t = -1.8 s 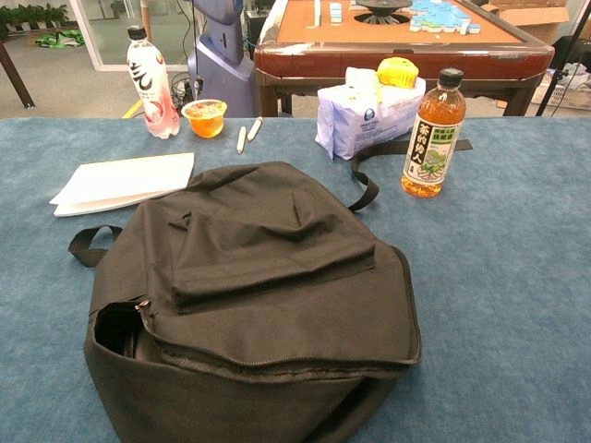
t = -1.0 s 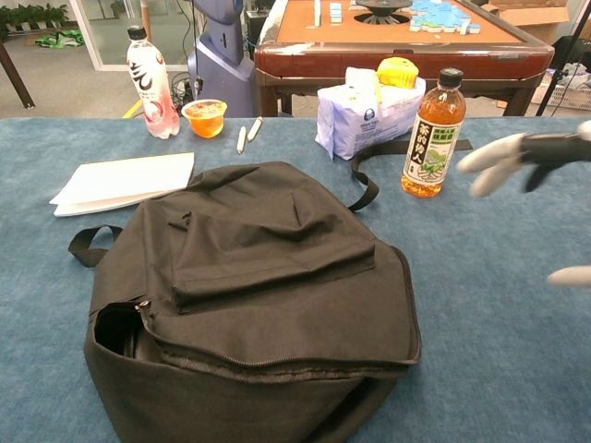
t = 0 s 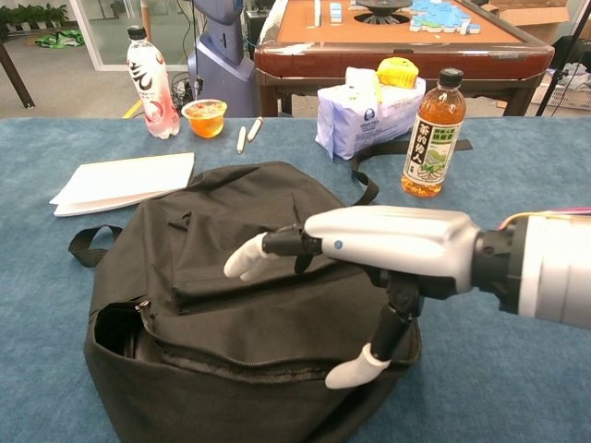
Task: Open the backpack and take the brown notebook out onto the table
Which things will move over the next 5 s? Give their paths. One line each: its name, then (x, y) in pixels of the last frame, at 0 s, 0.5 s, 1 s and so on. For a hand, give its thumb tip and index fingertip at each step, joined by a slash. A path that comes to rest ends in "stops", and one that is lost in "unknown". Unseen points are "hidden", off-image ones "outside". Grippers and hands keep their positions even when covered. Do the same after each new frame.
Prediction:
black backpack: (249, 309) (248, 309) (247, 308) (246, 308) (245, 305) (245, 296) (243, 288) (244, 285) (247, 279) (251, 272) (251, 274)
left robot hand: outside outside outside outside outside outside (42, 130)/(61, 140) (108, 202)/(127, 209) (139, 249)/(154, 254) (157, 267)/(180, 264) (205, 262)/(234, 251)
right robot hand: (328, 382)/(226, 272) (311, 357)/(227, 255) (314, 318)/(242, 223) (307, 283)/(258, 242) (276, 218)/(254, 202) (241, 170)/(230, 158) (219, 153)/(211, 140) (216, 145)/(210, 132) (226, 131)/(222, 120) (230, 122)/(226, 112) (226, 125)/(223, 115)

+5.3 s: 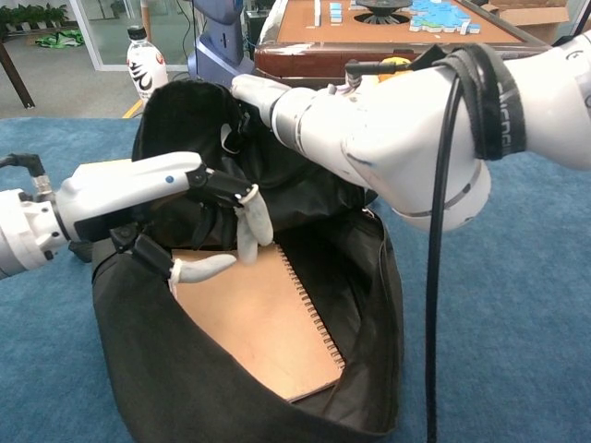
black backpack: (250, 275) (250, 276) (249, 278) (249, 282) (248, 285) (248, 285) (247, 286) (246, 284) (247, 282) (245, 282) (239, 280)
brown spiral notebook: (249, 323) (249, 323) (249, 323) (249, 323) (249, 323) (248, 317) (241, 293) (236, 281) (236, 281) (235, 279) (231, 268)
left robot hand: (234, 259)/(267, 243) (221, 305)/(268, 274) (210, 356)/(294, 267) (237, 395)/(328, 297) (247, 415)/(343, 320) (243, 404)/(328, 314) (223, 365)/(293, 274) (209, 349)/(277, 260) (207, 352)/(275, 264) (207, 349)/(267, 268) (199, 330)/(236, 285)
right robot hand: (224, 126)/(221, 116) (227, 131)/(223, 121) (227, 136)/(223, 126) (227, 144)/(222, 133) (231, 150)/(225, 139) (232, 150)/(227, 139) (231, 151)/(226, 140) (234, 146)/(228, 135) stops

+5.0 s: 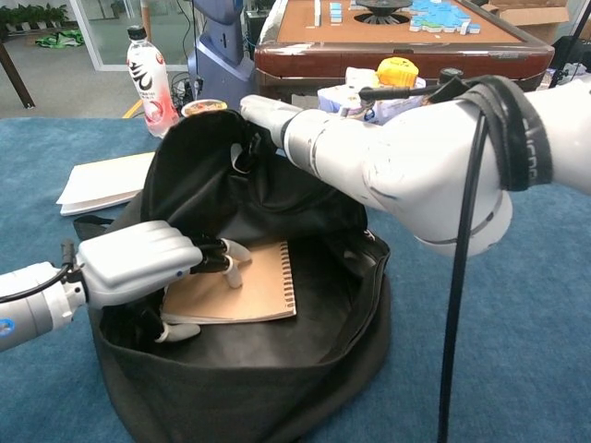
black backpack: (239, 280) (235, 277) (235, 276) (236, 275) (237, 276) (238, 277) (238, 279) (236, 283) (234, 287) (234, 292) (236, 297)
brown spiral notebook: (231, 268) (230, 250) (232, 241) (234, 239) (233, 237) (210, 207) (176, 149) (146, 106) (119, 81) (100, 56) (93, 42)
left robot hand: (199, 330)/(236, 285) (197, 288)/(215, 272) (202, 267)/(210, 259) (205, 255)/(213, 248) (204, 235)/(216, 232) (171, 146)/(188, 142) (120, 57)/(142, 52) outside outside outside outside
right robot hand: (235, 146)/(230, 135) (235, 142)/(230, 131) (235, 139)/(230, 128) (240, 137)/(236, 126) (250, 139)/(246, 129) (256, 141)/(252, 130) (264, 145)/(258, 132) (268, 166)/(257, 134) (270, 198)/(251, 135) (297, 235)/(255, 157) (335, 268)/(269, 184)

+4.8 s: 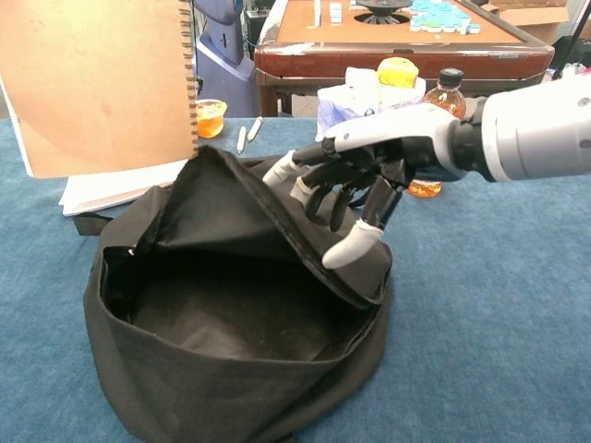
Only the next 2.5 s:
brown spiral notebook: (92, 44) (94, 39) (94, 90) (112, 156) (146, 208) (152, 218)
left robot hand: outside outside (80, 41)/(93, 33) (119, 101)/(140, 80) (57, 132)/(84, 72) outside
right robot hand: (325, 264)/(266, 182) (350, 274)/(273, 186) (423, 173)/(348, 84) (473, 123)/(401, 36) (525, 123)/(458, 52) outside

